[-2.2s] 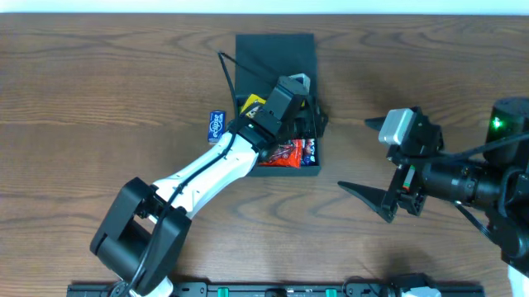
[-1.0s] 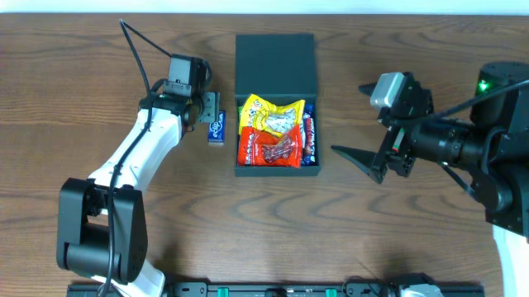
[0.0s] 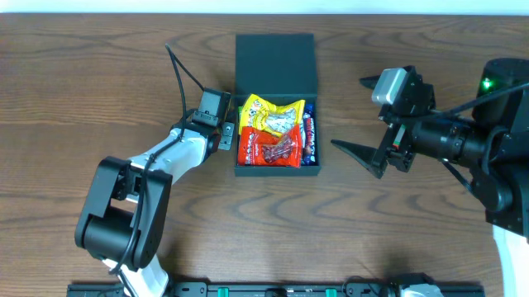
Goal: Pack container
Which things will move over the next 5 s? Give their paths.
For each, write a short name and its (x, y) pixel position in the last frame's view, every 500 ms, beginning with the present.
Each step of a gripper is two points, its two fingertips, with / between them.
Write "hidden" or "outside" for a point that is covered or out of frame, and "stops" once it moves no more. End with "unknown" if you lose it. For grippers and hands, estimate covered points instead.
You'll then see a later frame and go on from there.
left gripper: (209, 127)/(228, 132) (212, 120)/(229, 124) (222, 92)/(238, 98) (269, 113)/(285, 123) (272, 125)/(274, 142) (264, 117)/(269, 137) (221, 77)/(237, 86) (203, 72)/(219, 81) (204, 65)/(215, 71) (209, 51)/(215, 54) (215, 48)/(219, 51)
right gripper: (331, 141)/(360, 80) (331, 139)/(360, 78) (331, 138)/(360, 77) (331, 139)/(360, 78) (331, 142)/(360, 82) (330, 140)/(358, 81) (322, 122)/(343, 80) (317, 90)/(323, 79) (320, 74)/(321, 71) (323, 67)/(323, 63) (322, 66)/(322, 61)

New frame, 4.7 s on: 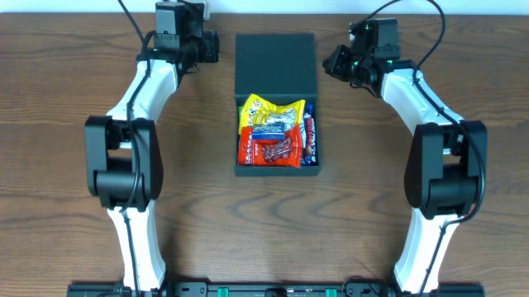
dark green box with hinged lid: (277, 106) (276, 102) (274, 99) (274, 98) (276, 113) (277, 136) stops
left gripper: (211, 43)/(217, 46) (218, 51)/(221, 55) (225, 59)/(226, 63) (228, 58)/(228, 63) (228, 61)/(228, 65) (227, 83)/(227, 86) (213, 99)/(222, 108) (194, 123)/(225, 144) (179, 148)/(227, 178) (169, 169)/(227, 204) (161, 169)/(219, 199)
right gripper: (324, 66)/(324, 62) (320, 66)/(320, 61) (316, 66)/(316, 60) (317, 66)/(317, 59) (315, 76)/(315, 71) (307, 94)/(307, 91) (322, 109)/(322, 105) (342, 138)/(343, 133) (348, 172)/(363, 150) (344, 202)/(378, 158) (344, 202)/(378, 158)

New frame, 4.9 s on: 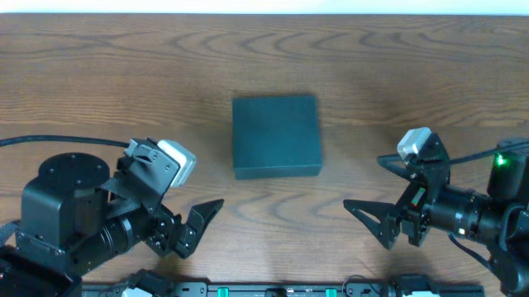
left gripper: (165, 167)/(224, 200) (132, 181)/(187, 195) (101, 194)/(152, 189) (108, 187)/(157, 183) (114, 179)/(162, 176) stops
right gripper: (344, 202)/(378, 158) (343, 202)/(377, 158) (343, 202)/(376, 158) (343, 202)/(376, 158) (343, 202)/(376, 158) (344, 200)/(381, 157) (346, 197)/(387, 156) (342, 206)/(381, 168) (336, 217)/(371, 182) (331, 228)/(363, 195) (331, 228)/(363, 195)

